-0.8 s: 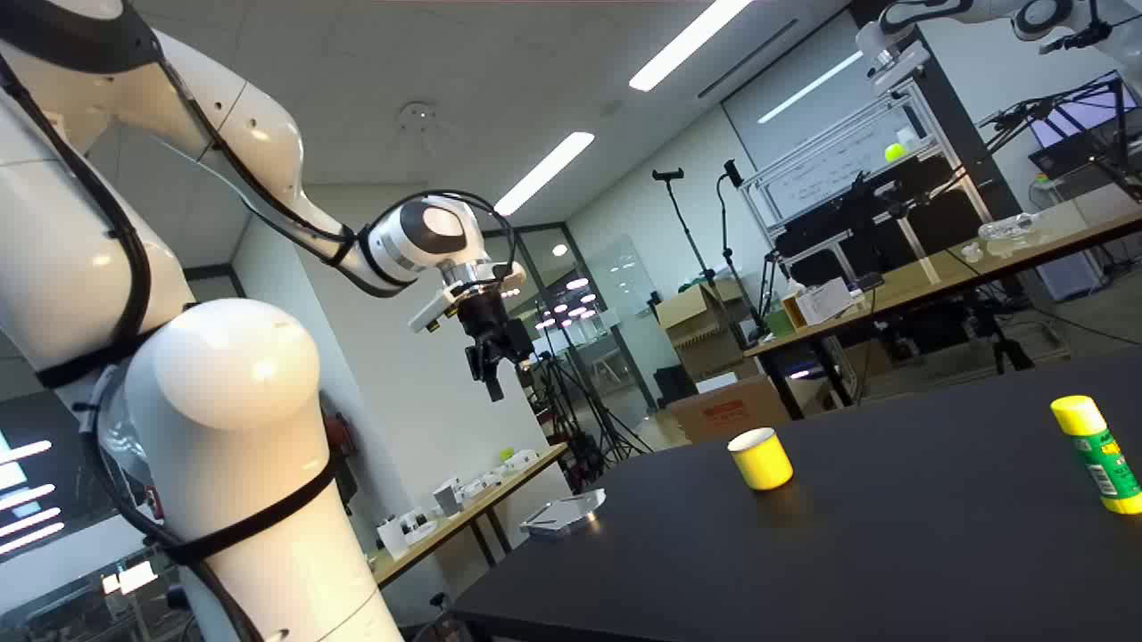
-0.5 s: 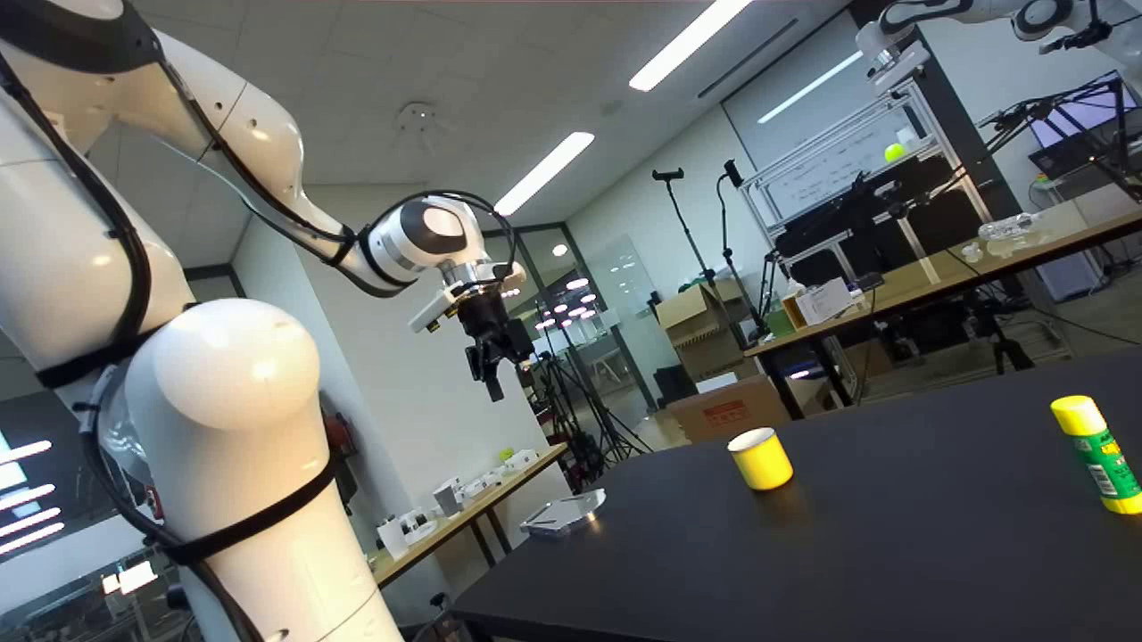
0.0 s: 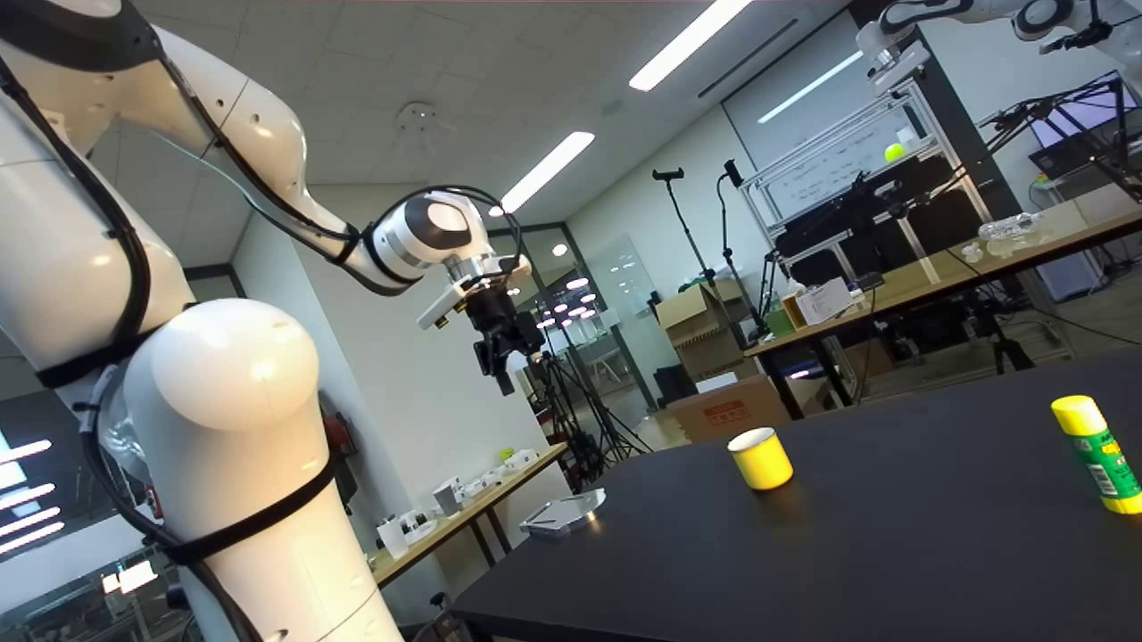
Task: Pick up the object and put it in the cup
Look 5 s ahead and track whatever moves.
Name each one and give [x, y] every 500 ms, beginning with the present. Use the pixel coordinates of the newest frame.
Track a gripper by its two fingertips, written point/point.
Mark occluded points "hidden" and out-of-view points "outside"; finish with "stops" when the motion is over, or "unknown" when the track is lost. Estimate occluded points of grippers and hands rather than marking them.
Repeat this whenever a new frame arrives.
gripper: [540, 378]/[510, 392] [645, 321]/[606, 341] [795, 248]/[743, 276] [921, 157]/[857, 192] [960, 144]/[894, 180] [958, 163]/[897, 182] [1044, 257]/[973, 268] [1090, 353]/[1015, 350] [1094, 393]/[1022, 383] [1122, 417]/[1047, 404] [1139, 451]/[1088, 439]

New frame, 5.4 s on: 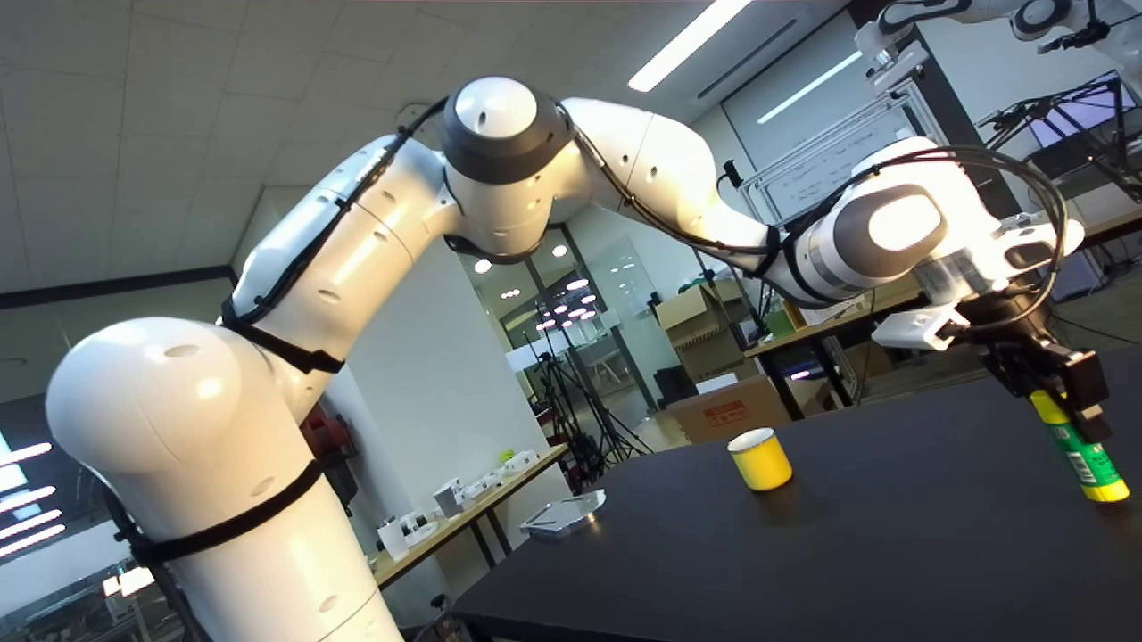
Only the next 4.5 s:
green and yellow glue stick: [1078, 444] [922, 354] [779, 354] [751, 358] [740, 362] [736, 369] [737, 397] [740, 424] [745, 438] [750, 449]
gripper: [1103, 436]/[1077, 430] [943, 347]/[926, 345] [788, 341]/[774, 342] [692, 386]/[680, 387] [701, 383]/[689, 384] [747, 359]/[734, 360] [746, 390]/[733, 390] [745, 416]/[732, 416] [752, 433]/[739, 432] [756, 429]/[732, 429]

